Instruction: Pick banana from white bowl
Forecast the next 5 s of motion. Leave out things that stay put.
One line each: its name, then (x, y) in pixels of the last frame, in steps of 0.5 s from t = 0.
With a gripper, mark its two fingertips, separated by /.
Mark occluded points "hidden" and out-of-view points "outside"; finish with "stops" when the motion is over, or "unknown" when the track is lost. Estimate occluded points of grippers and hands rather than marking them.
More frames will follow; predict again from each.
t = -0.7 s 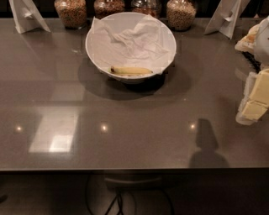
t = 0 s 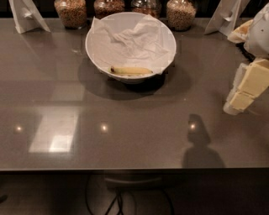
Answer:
robot gripper: (229, 112)/(229, 39) (193, 81)/(196, 20) (157, 51)/(163, 0) (155, 54)/(161, 0) (154, 57)/(158, 1) (150, 59)/(153, 6) (140, 54)/(141, 24) (135, 62)/(134, 35) (131, 69)/(130, 45) (129, 74)/(128, 52) (130, 76)/(129, 56)

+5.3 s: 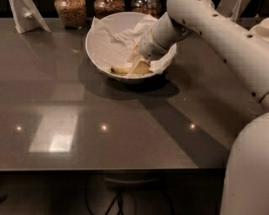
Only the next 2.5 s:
yellow banana: (131, 71) (131, 71) (131, 71) (130, 70) (133, 68) (134, 66)
robot gripper: (131, 77)/(129, 59) (131, 77)/(130, 63) (131, 76)/(131, 66) (132, 75)/(132, 66) (134, 74)/(135, 65) (136, 73)/(137, 63)

